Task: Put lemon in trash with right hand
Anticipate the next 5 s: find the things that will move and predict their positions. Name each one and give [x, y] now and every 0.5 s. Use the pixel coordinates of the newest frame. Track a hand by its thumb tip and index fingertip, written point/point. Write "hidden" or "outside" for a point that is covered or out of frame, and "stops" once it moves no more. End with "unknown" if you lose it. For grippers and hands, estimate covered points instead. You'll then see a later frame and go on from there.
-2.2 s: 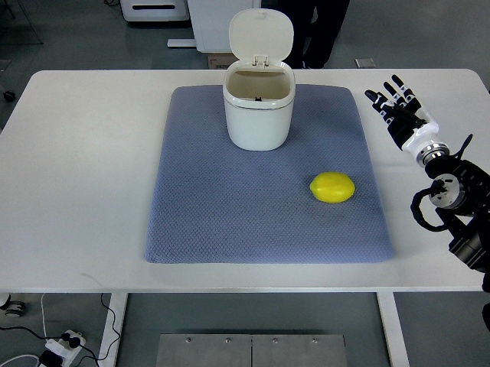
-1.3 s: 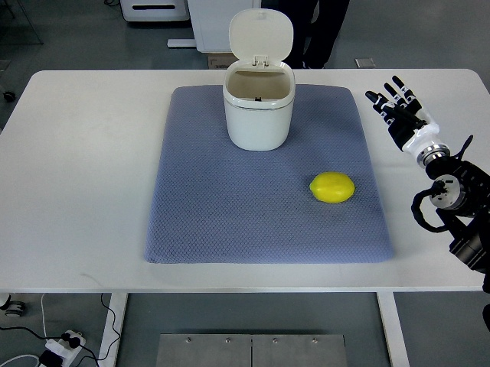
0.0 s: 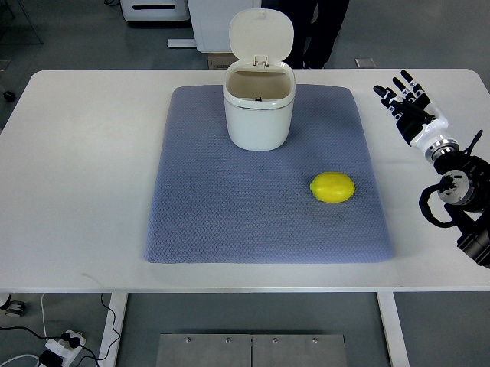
black and white robot hand: [375, 88]/[403, 71] [393, 77]/[421, 59] [402, 78]/[430, 53] [411, 80]/[429, 43] [421, 83]/[428, 33] [426, 87]/[422, 27] [415, 115]/[395, 54] [395, 138]/[362, 79] [374, 162]/[334, 107] [360, 185]/[319, 133] [349, 205]/[310, 153]

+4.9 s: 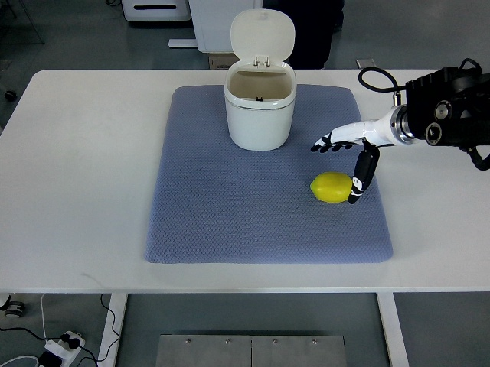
yellow lemon: [332, 187] [332, 187] [332, 187] [332, 187] [332, 187] [332, 187] [333, 188] [332, 190] [335, 155] [334, 83] [296, 64]
black and white robot hand: [351, 202]/[312, 150] [343, 216]/[305, 165] [335, 210]/[302, 165] [334, 209]/[304, 171] [327, 201]/[302, 175] [328, 204]/[304, 179] [328, 205]/[306, 184] [321, 203]/[307, 189] [322, 170]/[309, 154] [319, 98]/[306, 80] [280, 73]/[270, 53]

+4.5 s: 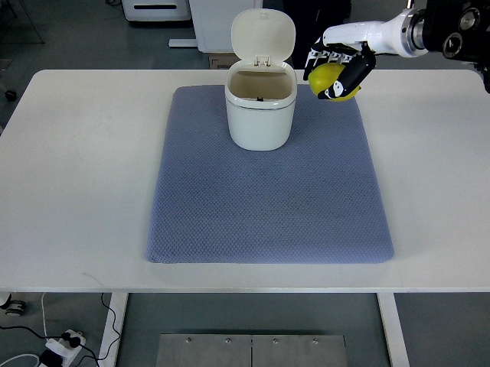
yellow lemon: [334, 82] [295, 63] [257, 44] [254, 47] [255, 59] [257, 72] [261, 80] hidden hidden hidden hidden
black and white robot hand: [319, 96]/[305, 79] [279, 72]/[269, 53] [238, 48]/[232, 27] [236, 48]/[234, 27] [239, 58]/[237, 38] [241, 71]/[240, 52] [246, 78]/[244, 57] [247, 79]/[244, 56] [256, 66]/[250, 45] [282, 58]/[273, 38] [317, 58]/[305, 37]

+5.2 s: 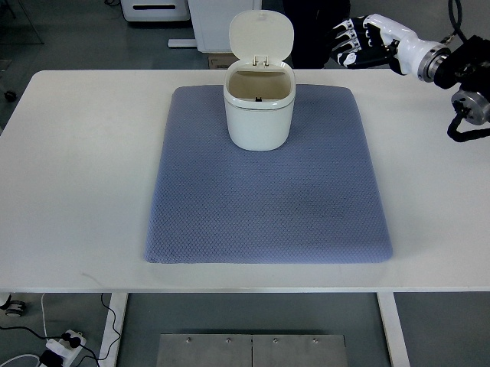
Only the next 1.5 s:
black and white robot hand: [335, 59]/[324, 37] [347, 54]/[350, 33] [360, 49]/[377, 30] [373, 44]/[403, 26]

